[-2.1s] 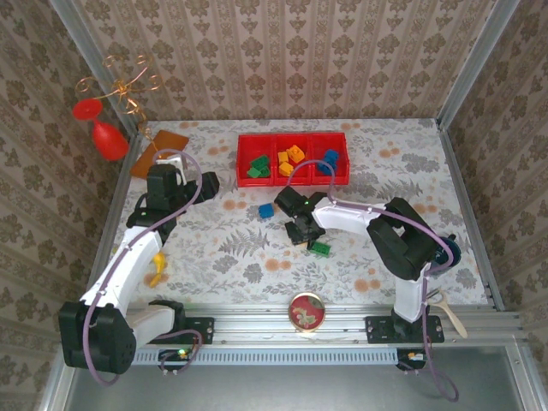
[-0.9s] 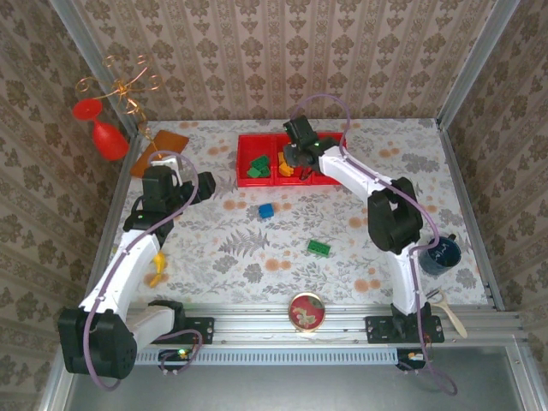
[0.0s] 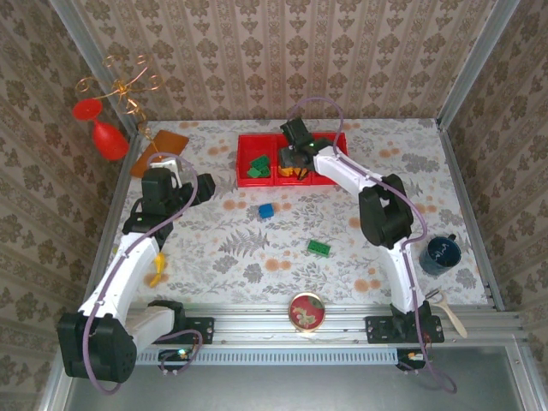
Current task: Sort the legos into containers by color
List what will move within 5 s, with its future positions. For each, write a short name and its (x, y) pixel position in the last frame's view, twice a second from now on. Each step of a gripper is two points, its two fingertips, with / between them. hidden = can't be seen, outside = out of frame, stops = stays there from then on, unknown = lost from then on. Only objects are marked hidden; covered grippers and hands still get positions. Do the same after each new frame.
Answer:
blue lego brick: (266, 211) (266, 211) (266, 211) hidden hidden hidden hidden hidden (320, 152) stops
robot's left gripper: (179, 187)/(207, 179) (179, 187)/(207, 179) (179, 187)/(207, 179) (182, 187)/(209, 179) (182, 187)/(209, 179) (183, 188)/(210, 179) (196, 186)/(225, 182) (229, 180)/(258, 190) (264, 189)/(285, 212) (298, 209)/(305, 238) (318, 220)/(316, 248)
robot's right gripper: (286, 158)/(303, 155) (278, 165)/(303, 159) (265, 198)/(294, 191) (259, 212)/(284, 205) (259, 212)/(274, 207) (280, 207)/(292, 204) (317, 168)/(329, 167) (322, 145)/(333, 144) (318, 143)/(336, 142) (327, 146)/(356, 146) (341, 174)/(373, 177)

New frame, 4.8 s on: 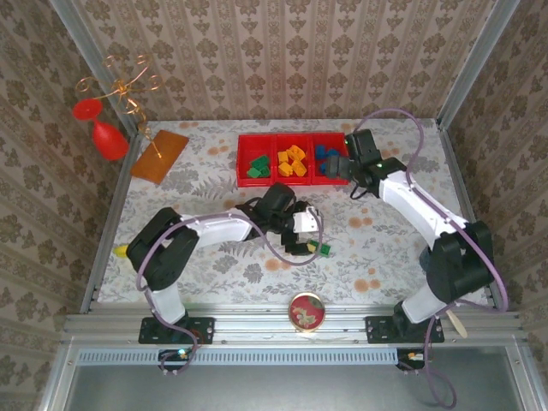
long green lego brick: (319, 248) (319, 247) (320, 246) (320, 245) hidden hidden hidden (248, 156) stops
robot's left gripper: (313, 217)/(313, 246) (320, 230)/(317, 255) (318, 239)/(316, 253) (315, 236)/(315, 245) (283, 189)/(289, 196) (244, 149)/(253, 152) (245, 147)/(255, 150) (227, 141)/(247, 145) (180, 172)/(211, 172) (152, 201)/(183, 196) (163, 201)/(192, 199)
robot's right gripper: (335, 166)/(367, 168) (348, 181)/(380, 186) (351, 180)/(383, 187) (357, 180)/(390, 188) (365, 180)/(397, 189) (365, 181)/(398, 191) (366, 181)/(399, 191) (370, 182)/(403, 192) (376, 185)/(410, 193) (379, 191)/(412, 196) (377, 188)/(409, 191)

